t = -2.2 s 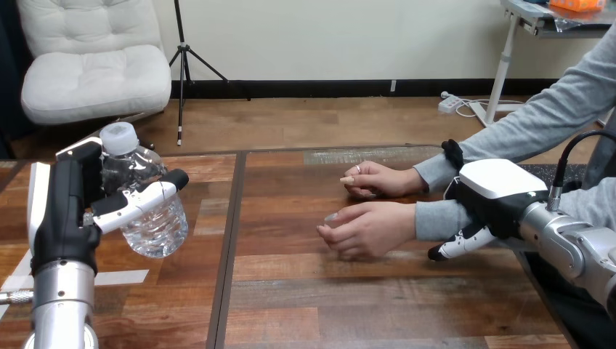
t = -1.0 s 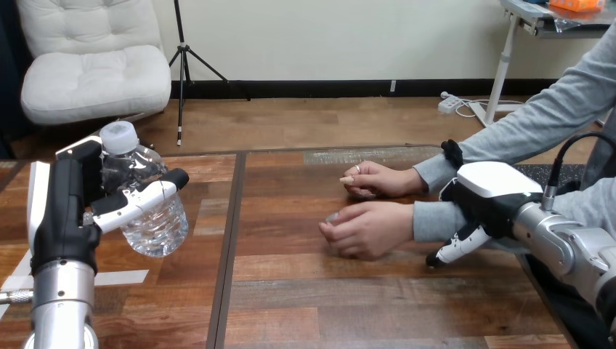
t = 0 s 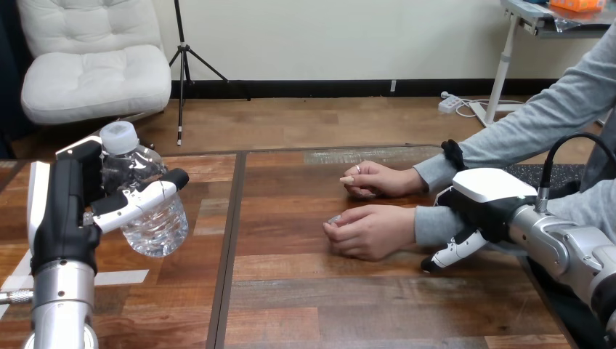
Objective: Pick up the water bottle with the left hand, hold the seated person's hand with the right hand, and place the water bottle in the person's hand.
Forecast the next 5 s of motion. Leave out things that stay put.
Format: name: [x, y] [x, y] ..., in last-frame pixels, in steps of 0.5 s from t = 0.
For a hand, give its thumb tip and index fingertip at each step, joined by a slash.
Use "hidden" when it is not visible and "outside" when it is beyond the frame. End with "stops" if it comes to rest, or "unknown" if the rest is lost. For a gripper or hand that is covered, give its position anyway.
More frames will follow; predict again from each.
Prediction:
right robot hand: [425, 266]/[436, 204] [425, 268]/[432, 208] [422, 271]/[426, 212] [421, 278]/[422, 214] [428, 274]/[423, 207] [431, 270]/[422, 205] [431, 267]/[422, 203] [431, 264]/[422, 202] [430, 260]/[422, 200] [428, 257]/[422, 200] [426, 255]/[421, 200]

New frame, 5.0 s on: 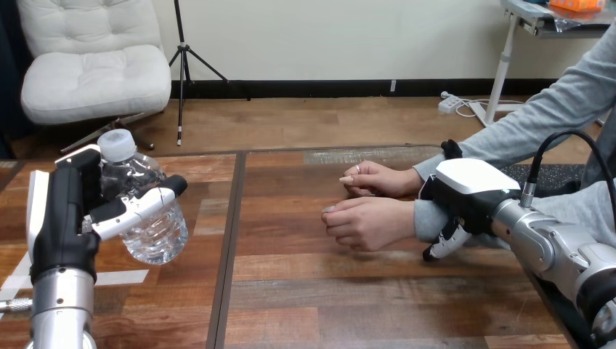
right robot hand: [426, 255]/[421, 200] [426, 255]/[421, 199] [425, 255]/[421, 199] [425, 254]/[420, 199] [425, 254]/[420, 199] [425, 254]/[420, 199] [424, 253]/[420, 198] [423, 252]/[420, 197] [423, 249]/[420, 194] [422, 245]/[421, 189] [418, 241]/[418, 184]
human hand (nearer the camera) on the left: [322, 210]/[321, 217] [321, 211]/[318, 219] [321, 211]/[315, 220] [321, 212]/[314, 221] [321, 212]/[313, 222] [321, 213]/[312, 222] [321, 213]/[312, 222] [321, 211]/[312, 219] [321, 207]/[313, 214] [321, 201]/[313, 208] [318, 196]/[309, 202]

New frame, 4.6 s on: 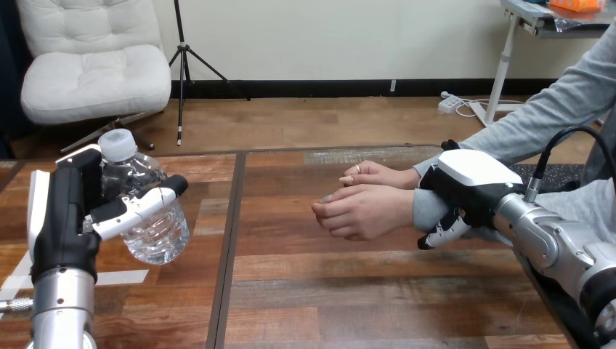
clear plastic water bottle: [143, 201] [147, 201] [154, 202] [161, 197] [172, 189] [188, 180] [200, 176] [209, 177] [217, 178] [225, 175] [235, 174]
left robot hand: [183, 183]/[149, 155] [186, 184]/[152, 156] [192, 185]/[158, 156] [200, 181]/[166, 152] [210, 174]/[177, 144] [226, 165]/[194, 134] [238, 162]/[207, 131] [247, 163]/[216, 133] [255, 163]/[224, 133] [262, 160]/[232, 131] [272, 159]/[243, 130]
right robot hand: [422, 244]/[421, 188] [418, 240]/[417, 183] [411, 231]/[412, 174] [407, 227]/[408, 169] [403, 226]/[404, 166] [399, 226]/[399, 167] [394, 227]/[394, 168] [388, 228]/[389, 168] [383, 229]/[384, 169] [377, 231]/[378, 170] [372, 232]/[373, 172]
human hand (nearer the camera) on the left: [320, 200]/[312, 206] [317, 195]/[308, 202] [311, 182]/[302, 188] [307, 178]/[297, 185] [303, 178]/[291, 186] [299, 180]/[285, 191] [294, 182]/[279, 196] [288, 185]/[274, 201] [283, 186]/[270, 203] [277, 188]/[266, 205] [274, 186]/[264, 207]

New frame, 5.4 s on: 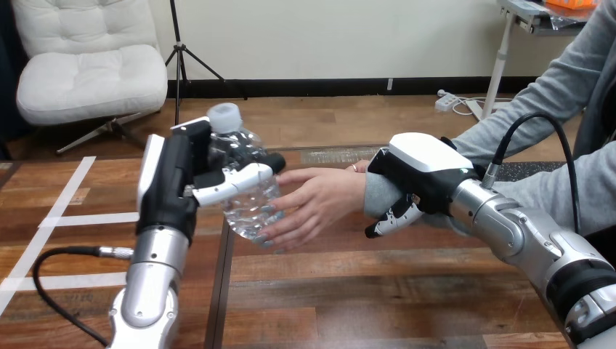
clear plastic water bottle: [244, 176] [258, 180] [269, 176] [276, 174] [281, 174] [283, 174] [286, 174] stops
left robot hand: [281, 161]/[252, 132] [295, 167]/[269, 136] [307, 164]/[280, 133] [316, 162]/[288, 131] [321, 162]/[292, 131] [322, 164]/[294, 132] [326, 164]/[295, 133] stops
human hand (nearer the camera) on the left: [273, 180]/[266, 205] [285, 177]/[262, 210] [292, 177]/[267, 209] stops

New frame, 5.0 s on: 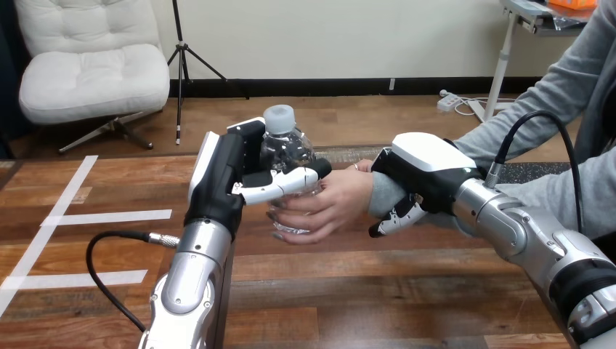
clear plastic water bottle: [289, 174] [285, 175] [287, 174] [288, 174] [289, 174] [288, 170] [289, 168] [290, 169] [292, 181] [294, 191] [295, 196]
left robot hand: [327, 166]/[297, 134] [334, 165]/[303, 118] [324, 146]/[286, 102] [305, 128]/[277, 97] [291, 120]/[278, 96] [276, 118]/[270, 96] [255, 120]/[253, 97] [233, 121]/[234, 98] [220, 121]/[221, 97] [208, 122]/[210, 97] [203, 126]/[205, 102]
right robot hand: [372, 231]/[372, 171] [372, 234]/[372, 172] [372, 234]/[372, 173] [372, 234]/[372, 173] [372, 234]/[372, 173] [372, 234]/[371, 172] [374, 234]/[372, 171] [375, 234]/[372, 170] [366, 230]/[369, 172] [358, 224]/[367, 172] [355, 207]/[365, 161]
human hand (nearer the camera) on the left: [296, 177]/[269, 201] [295, 178]/[268, 203] [296, 178]/[268, 203] [297, 178]/[268, 202] [297, 178]/[268, 202] [297, 176]/[267, 198] [298, 174]/[269, 196] [300, 175]/[271, 197] [302, 185]/[272, 207] [305, 194]/[274, 217] [307, 197]/[278, 221]

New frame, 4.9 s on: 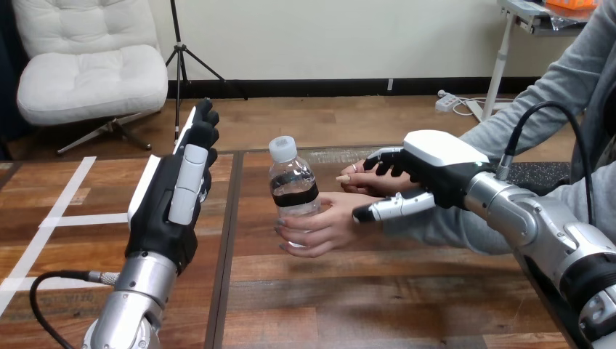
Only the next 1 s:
left robot hand: [204, 125]/[206, 101] [200, 128]/[202, 104] [192, 137]/[200, 111]
right robot hand: [355, 214]/[366, 166] [355, 179]/[364, 140] [386, 134]/[374, 99]

